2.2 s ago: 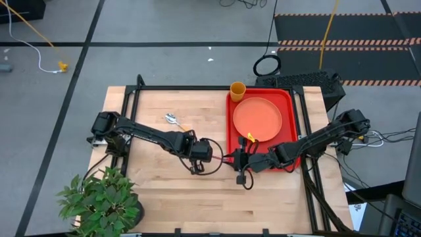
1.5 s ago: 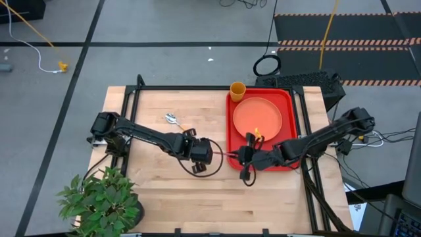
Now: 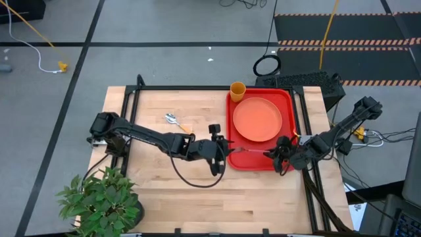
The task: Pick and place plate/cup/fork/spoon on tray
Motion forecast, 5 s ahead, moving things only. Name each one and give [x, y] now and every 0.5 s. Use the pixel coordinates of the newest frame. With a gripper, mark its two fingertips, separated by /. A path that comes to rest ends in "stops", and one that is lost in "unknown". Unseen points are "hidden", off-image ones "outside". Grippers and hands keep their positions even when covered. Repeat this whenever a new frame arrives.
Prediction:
robot's right gripper: [264, 153]/[264, 153] [265, 152]/[265, 151] [266, 152]/[268, 149] [263, 153]/[265, 149] [266, 158]/[266, 155] [267, 155]/[267, 155] [265, 160]/[265, 160] [271, 157]/[271, 157] [272, 150]/[272, 150] [273, 146]/[273, 146] [270, 147]/[270, 147]

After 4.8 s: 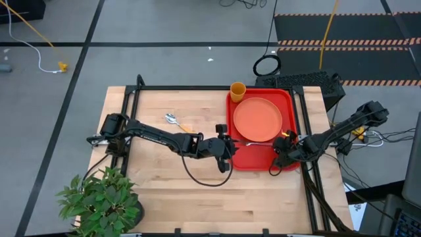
orange-handled spoon: [180, 126] [180, 126] hidden [180, 126] [180, 126] hidden hidden hidden hidden hidden [222, 149]
robot's left gripper: [239, 141]/[239, 147] [220, 132]/[220, 137] [194, 123]/[194, 128] [182, 120]/[182, 128] [181, 122]/[179, 131] [180, 121]/[178, 128] [178, 124]/[176, 129] [180, 129]/[180, 129] [192, 137]/[192, 137] [197, 140]/[197, 140] [217, 148]/[217, 148]
robot's right gripper: [273, 146]/[273, 146] [269, 154]/[269, 154] [270, 168]/[270, 168] [271, 170]/[271, 170] [271, 170]/[271, 170] [269, 170]/[269, 170] [269, 170]/[269, 170] [269, 169]/[269, 169] [268, 169]/[268, 169] [268, 169]/[268, 169] [250, 161]/[250, 159]

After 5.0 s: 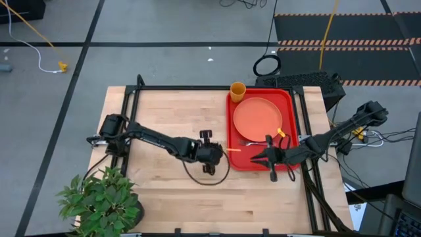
orange-handled spoon: [222, 149] [223, 154] [224, 154] [224, 154] [224, 154] [224, 154] [224, 155] [225, 156] [228, 159] [229, 162] [231, 161]
robot's left gripper: [217, 148]/[217, 148] [219, 154]/[219, 154] [220, 153]/[220, 153] [220, 153]/[220, 153] [221, 154]/[221, 154] [221, 154]/[221, 154] [221, 154]/[221, 154] [221, 156]/[221, 160] [229, 161]/[228, 169] [231, 160]/[230, 171] [231, 158]/[230, 167]
robot's right gripper: [250, 161]/[250, 159] [242, 161]/[242, 154] [240, 159]/[240, 157] [240, 159]/[240, 155] [240, 157]/[240, 155] [239, 157]/[240, 155] [239, 156]/[239, 155] [240, 157]/[240, 157] [243, 163]/[243, 163] [246, 170]/[246, 170] [246, 167]/[246, 166]

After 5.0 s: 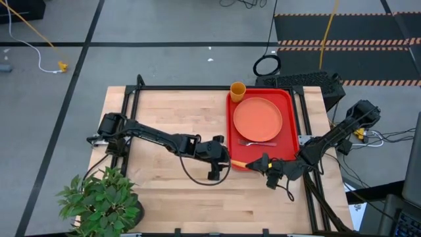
orange-handled spoon: [231, 161] [231, 161] [231, 160] [231, 159] [233, 156] [243, 151] [254, 148] [259, 150] stops
robot's left gripper: [231, 158]/[230, 167] [229, 156]/[228, 161] [229, 157]/[229, 160] [229, 156]/[229, 159] [230, 154]/[230, 156] [243, 150]/[243, 152] [256, 148]/[256, 150] [257, 149]/[257, 151] stops
robot's right gripper: [246, 167]/[246, 166] [246, 166]/[246, 166] [246, 165]/[246, 165] [246, 164]/[246, 162] [253, 164]/[253, 161] [275, 144]/[276, 140] [282, 141]/[283, 141] stops

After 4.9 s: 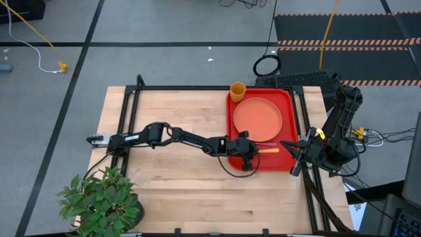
robot's left gripper: [259, 151]/[259, 153] [258, 150]/[259, 153] [258, 151]/[258, 154] [258, 149]/[259, 154] [261, 145]/[262, 151] [237, 145]/[237, 145] [208, 134]/[208, 135] [197, 132]/[197, 132] [192, 127]/[192, 128] [193, 126]/[193, 126] [193, 129]/[193, 130]
robot's right gripper: [282, 142]/[282, 142] [282, 142]/[282, 142] [282, 142]/[282, 142] [282, 142]/[282, 142] [281, 144]/[281, 144] [281, 162]/[281, 162] [268, 156]/[268, 156] [258, 156]/[258, 156] [258, 159]/[258, 159] [258, 154]/[258, 154] [256, 143]/[256, 143]

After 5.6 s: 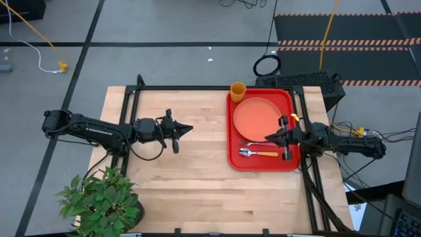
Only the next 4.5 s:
robot's left gripper: [193, 127]/[193, 128] [193, 128]/[194, 129] [193, 130]/[193, 130] [189, 133]/[189, 134] [185, 140]/[185, 141] [181, 144]/[181, 144] [174, 144]/[174, 144] [167, 140]/[167, 141] stops

